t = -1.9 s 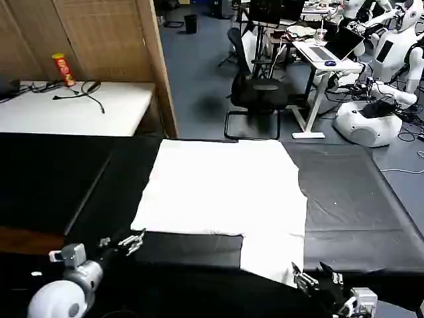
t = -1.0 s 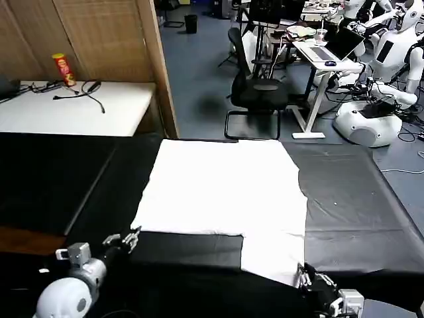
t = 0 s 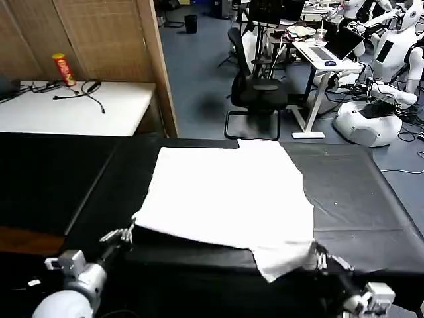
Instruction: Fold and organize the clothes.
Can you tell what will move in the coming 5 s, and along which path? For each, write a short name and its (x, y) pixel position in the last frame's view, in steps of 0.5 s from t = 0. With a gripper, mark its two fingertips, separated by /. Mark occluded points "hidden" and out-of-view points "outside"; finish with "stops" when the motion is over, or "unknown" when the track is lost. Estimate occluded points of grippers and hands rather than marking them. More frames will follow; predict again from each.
white printed T-shirt: (232, 201) (229, 188) (228, 181) (228, 181) (228, 180) (228, 181) (227, 188) (226, 204) (225, 213) stops
robot's left gripper: (137, 215)/(137, 215) (137, 195)/(137, 195) (143, 188)/(143, 188) (134, 190)/(155, 191) (145, 201)/(159, 202) (152, 204)/(152, 204) (140, 210)/(140, 210) (125, 232)/(147, 240) (118, 254)/(141, 263) (123, 196)/(146, 199) (139, 164)/(158, 164)
robot's right gripper: (314, 216)/(314, 216) (308, 186)/(308, 186) (296, 174)/(296, 174) (289, 194)/(310, 191) (291, 212)/(305, 209) (303, 210)/(304, 210) (314, 227)/(314, 227) (313, 253)/(314, 253) (300, 245)/(324, 239) (300, 171)/(322, 168) (276, 157)/(295, 156)

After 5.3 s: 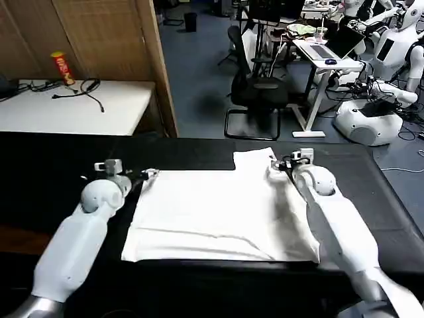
white printed T-shirt: (225, 213) (225, 213) (223, 211) (220, 209) (218, 223) (215, 228) (215, 228) (215, 228) (215, 226) (223, 212) (220, 212)
robot's left gripper: (145, 169)/(163, 168) (157, 170)/(158, 170) (157, 167)/(157, 167) (152, 168)/(152, 168) (142, 197)/(142, 197) (128, 220)/(150, 226) (123, 209)/(146, 212) (141, 205)/(145, 205) (143, 203)/(143, 203) (158, 181)/(158, 181) (139, 178)/(159, 181)
robot's right gripper: (270, 157)/(287, 157) (273, 161)/(279, 161) (275, 151)/(275, 151) (292, 164)/(292, 164) (294, 199)/(294, 199) (285, 214)/(306, 206) (289, 186)/(310, 183) (279, 189)/(288, 188) (288, 188)/(288, 188) (297, 183)/(297, 183) (292, 176)/(313, 175)

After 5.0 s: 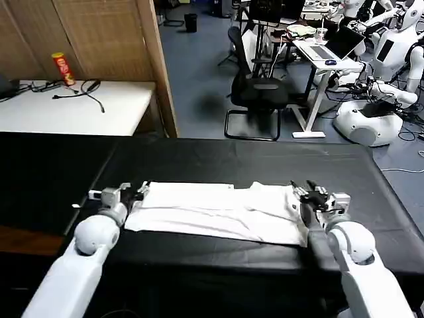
white printed T-shirt: (220, 212) (220, 212) (198, 210) (177, 208) (177, 207) (191, 207) (196, 208) stops
robot's left gripper: (139, 178)/(159, 181) (132, 197)/(148, 197) (148, 205)/(148, 205) (128, 198)/(128, 198) (106, 190)/(106, 190) (186, 196)/(186, 196) (215, 196)/(236, 200) (230, 201)/(251, 203) (170, 188)/(191, 191) (147, 190)/(169, 191) (151, 193)/(171, 194)
robot's right gripper: (292, 176)/(313, 175) (292, 174)/(315, 171) (287, 173)/(310, 169) (286, 173)/(309, 170) (283, 175)/(307, 172) (296, 179)/(320, 177) (293, 184)/(318, 182) (279, 189)/(302, 185) (237, 198)/(257, 189) (216, 195)/(234, 185) (237, 179)/(257, 175)

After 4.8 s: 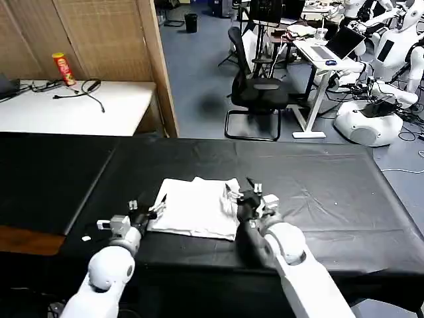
white printed T-shirt: (196, 208) (196, 208) (172, 204) (141, 200) (106, 191) (150, 202) (180, 206) (181, 206) (207, 205) (224, 206) (225, 206)
robot's left gripper: (148, 192)/(169, 193) (163, 195)/(165, 195) (167, 198)/(167, 198) (131, 182)/(131, 182) (94, 154)/(94, 154) (176, 187)/(198, 191) (209, 184)/(230, 189) (181, 177)/(204, 184) (160, 176)/(184, 182) (148, 187)/(171, 192) (139, 203)/(163, 207)
robot's right gripper: (226, 180)/(246, 175) (251, 179)/(272, 175) (256, 176)/(278, 172) (260, 176)/(282, 171) (257, 177)/(279, 173) (257, 187)/(279, 183) (241, 204)/(262, 200) (223, 208)/(226, 208) (239, 202)/(239, 202) (273, 194)/(294, 189) (291, 201)/(316, 196)

